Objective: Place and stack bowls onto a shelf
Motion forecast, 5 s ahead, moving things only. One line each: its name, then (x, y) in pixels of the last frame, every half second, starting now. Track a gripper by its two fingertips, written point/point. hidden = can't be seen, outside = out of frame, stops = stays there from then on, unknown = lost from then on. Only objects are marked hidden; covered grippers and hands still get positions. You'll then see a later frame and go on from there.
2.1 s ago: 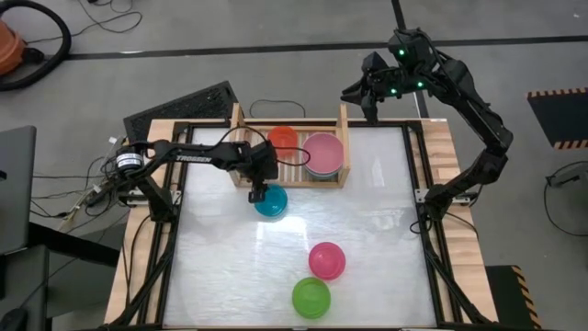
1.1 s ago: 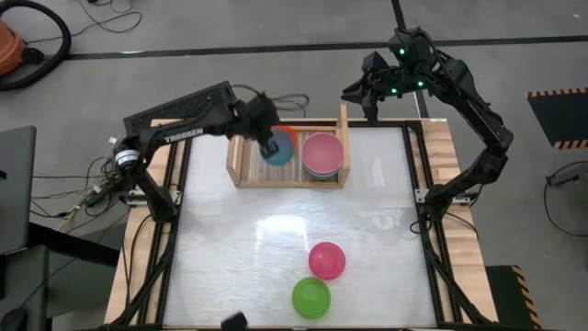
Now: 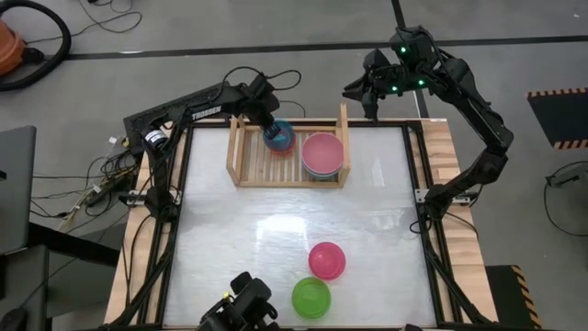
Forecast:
blue bowl: (279, 136) (280, 138) (280, 140) (280, 143) (287, 140) (294, 138) (295, 142) (294, 141) (299, 140) (312, 137) (312, 137)
orange bowl: (281, 142) (281, 143) (281, 143) (280, 144) (286, 144) (293, 143) (294, 143) (294, 143) (299, 142) (312, 139) (312, 139)
robot's left gripper: (273, 124)/(273, 124) (276, 123)/(279, 128) (274, 120)/(277, 127) (272, 127)/(275, 134) (282, 127)/(282, 127) (292, 124)/(292, 124) (294, 120)/(297, 126) (272, 139)/(272, 140) (285, 142)/(285, 142) (298, 141)/(298, 141) (288, 128)/(288, 128)

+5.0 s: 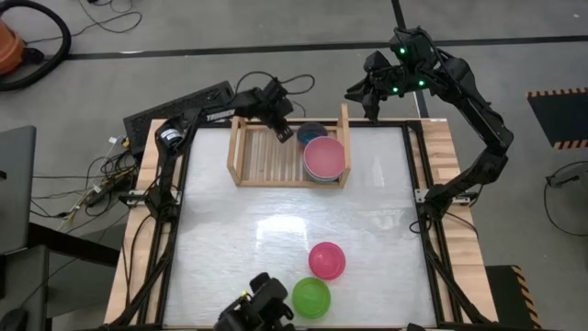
blue bowl: (312, 137) (310, 137) (308, 136) (309, 135) (312, 134) (314, 134) (316, 133) (324, 131) stops
robot's left gripper: (288, 128)/(288, 128) (306, 128)/(306, 128) (299, 138)/(299, 138) (296, 139)/(296, 139) (301, 121)/(302, 122) (294, 105)/(298, 113) (299, 113)/(304, 123) (298, 118)/(302, 126) (296, 105)/(298, 113) (298, 159)/(295, 168) (306, 192)/(303, 203)
robot's right gripper: (344, 97)/(347, 91) (344, 98)/(346, 93) (344, 95)/(347, 90) (344, 95)/(347, 90) (344, 95)/(347, 90) (345, 93)/(348, 88) (346, 91)/(349, 86) (347, 91)/(350, 85) (357, 116)/(360, 111) (355, 131)/(357, 125) (360, 132)/(363, 127)

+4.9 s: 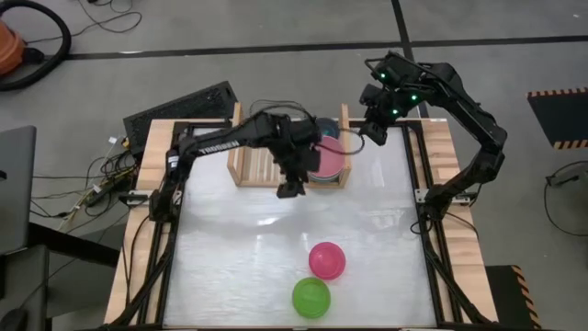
magenta bowl: (327, 261) (327, 261) (327, 261) (326, 260) (321, 254) (313, 235) (312, 177) (311, 120) (314, 103) (321, 114) (324, 121)
robot's left gripper: (307, 183)/(304, 194) (309, 223)/(309, 234) (325, 222)/(327, 233) (325, 231)/(328, 243) (318, 243)/(319, 247) (314, 223)/(315, 223) (293, 125)/(293, 125) (292, 85)/(292, 85) (316, 98)/(316, 98) (318, 106)/(318, 106) (319, 114)/(319, 114)
robot's right gripper: (359, 134)/(361, 129) (363, 131)/(367, 126) (367, 128)/(370, 123) (367, 128)/(370, 123) (367, 128)/(370, 123) (367, 127)/(371, 122) (364, 114)/(368, 110) (360, 104)/(364, 99) (361, 102)/(366, 98) (362, 98)/(367, 94) (362, 98)/(367, 94)

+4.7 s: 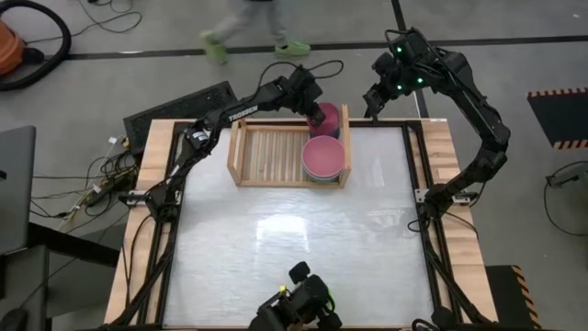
magenta bowl: (323, 119) (324, 123) (325, 128) stops
green bowl: (311, 298) (311, 298) (311, 298) (311, 298) (311, 298) (311, 298) (311, 298) (311, 298) (311, 298) (311, 297) (310, 257)
robot's left gripper: (320, 109)/(320, 109) (320, 117)/(320, 117) (323, 118)/(325, 120) (317, 114)/(322, 122) (309, 100)/(312, 108) (293, 138)/(290, 152) (292, 208)/(290, 223) (312, 247)/(315, 263) (312, 266)/(315, 280) (307, 272)/(308, 283) (304, 270)/(304, 270)
robot's right gripper: (362, 97)/(367, 94) (363, 97)/(367, 93) (363, 97)/(367, 93) (363, 97)/(367, 93) (363, 97)/(367, 93) (362, 96)/(366, 91) (362, 96)/(366, 92) (366, 106)/(370, 101) (364, 112)/(368, 107) stops

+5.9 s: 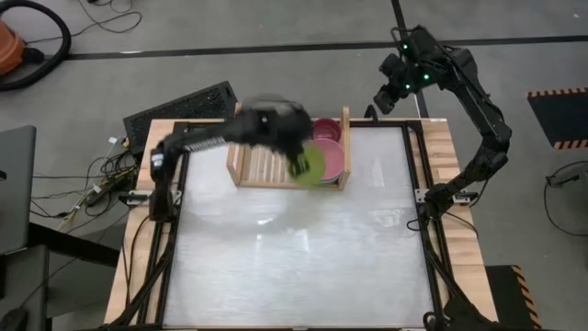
green bowl: (306, 165) (309, 103) (317, 108) (322, 117) (323, 124) (323, 127) (325, 131) stops
robot's left gripper: (302, 153)/(302, 153) (300, 92)/(300, 92) (309, 101)/(309, 101) (317, 111)/(317, 111) (317, 118)/(317, 118) (318, 118)/(318, 118) (319, 117)/(323, 122) (322, 100)/(326, 105) (299, 54)/(299, 60) (231, 50)/(234, 59) (236, 89)/(237, 96)
robot's right gripper: (373, 99)/(377, 95) (371, 92)/(375, 87) (370, 90)/(375, 86) (370, 90)/(375, 86) (370, 90)/(375, 86) (370, 90)/(375, 86) (370, 90)/(375, 86) (370, 89)/(374, 85) (365, 77)/(367, 71) (411, 94)/(412, 84) (402, 111)/(402, 102)

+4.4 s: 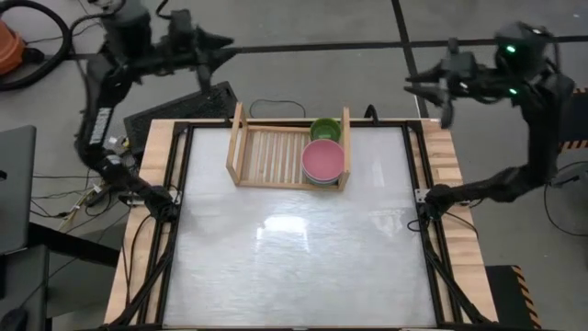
robot's left gripper: (236, 41)/(240, 50) (235, 87)/(235, 95) (228, 116)/(230, 121) (215, 136)/(216, 141) (213, 153)/(213, 158) (219, 171)/(218, 176) (222, 179)/(221, 185) (230, 193)/(229, 199) (229, 201)/(228, 207) (227, 195)/(226, 201) (225, 189)/(226, 194)
robot's right gripper: (401, 85)/(403, 76) (407, 110)/(407, 101) (393, 124)/(393, 116) (392, 145)/(391, 138) (399, 154)/(398, 147) (378, 163)/(378, 158) (374, 177)/(374, 170) (371, 181)/(371, 175) (371, 183)/(370, 177) (370, 177)/(371, 171) (369, 174)/(371, 168)

